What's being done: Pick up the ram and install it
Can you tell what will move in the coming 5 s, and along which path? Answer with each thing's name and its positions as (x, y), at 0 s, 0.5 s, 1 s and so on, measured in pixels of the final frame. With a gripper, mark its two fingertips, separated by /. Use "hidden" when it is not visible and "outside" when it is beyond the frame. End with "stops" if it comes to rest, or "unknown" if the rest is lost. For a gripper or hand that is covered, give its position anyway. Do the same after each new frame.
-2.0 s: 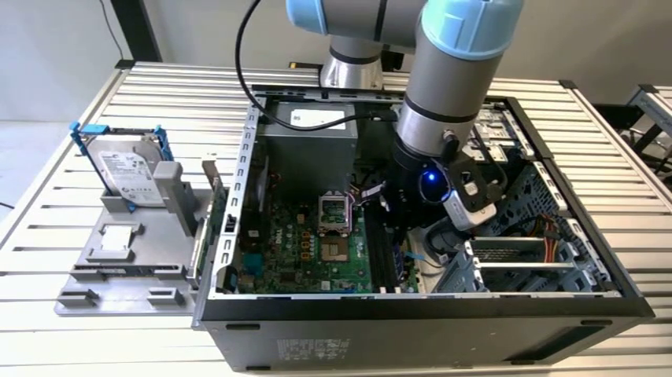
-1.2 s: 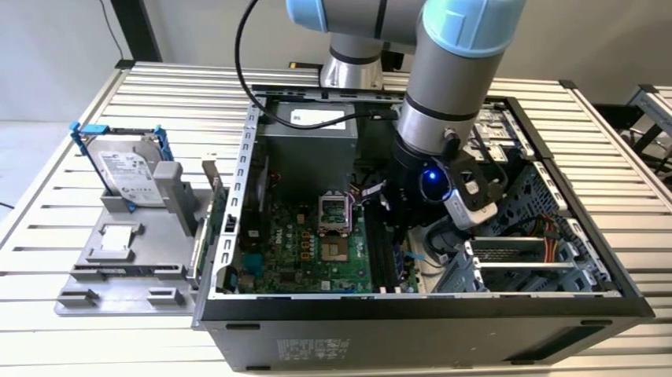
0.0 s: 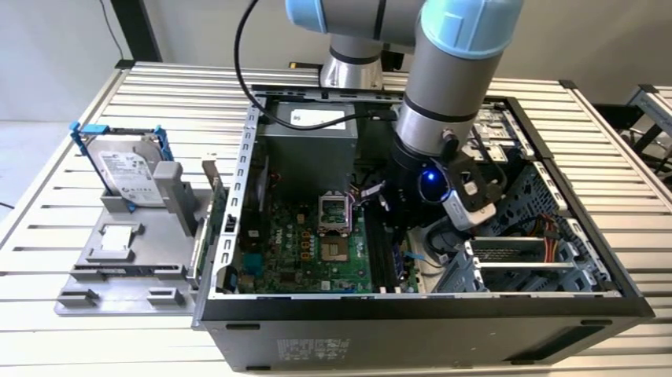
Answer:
gripper: (395, 240)/(395, 240) (395, 241)/(395, 241) (395, 241)/(395, 241) (395, 242)/(395, 242) (395, 242)/(395, 242) (394, 242)/(394, 242) (393, 244)/(393, 244) (392, 245)/(392, 245) (423, 241)/(366, 238) (426, 234)/(367, 231) (428, 228)/(369, 225)

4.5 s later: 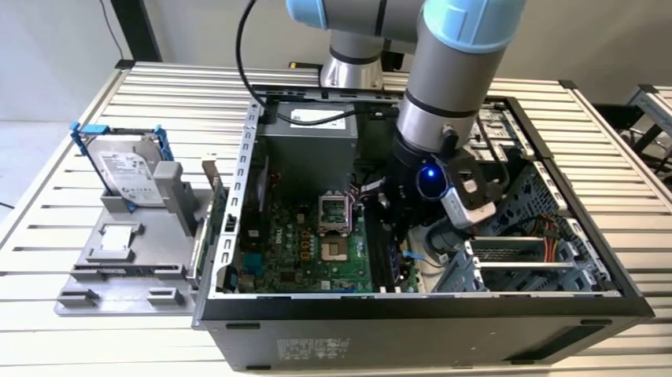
gripper: (426, 234)/(367, 231) (428, 228)/(369, 225) (397, 232)/(397, 232) (397, 232)/(397, 232) (397, 232)/(397, 232) (396, 232)/(396, 232) (396, 231)/(396, 231) (394, 225)/(394, 225) stops

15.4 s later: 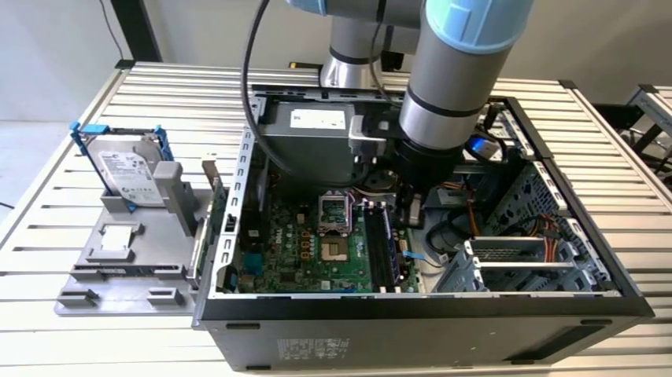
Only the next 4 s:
gripper: (398, 226)/(398, 226) (396, 226)/(396, 226) (395, 228)/(395, 228) (396, 231)/(396, 231) (397, 238)/(397, 238) stops

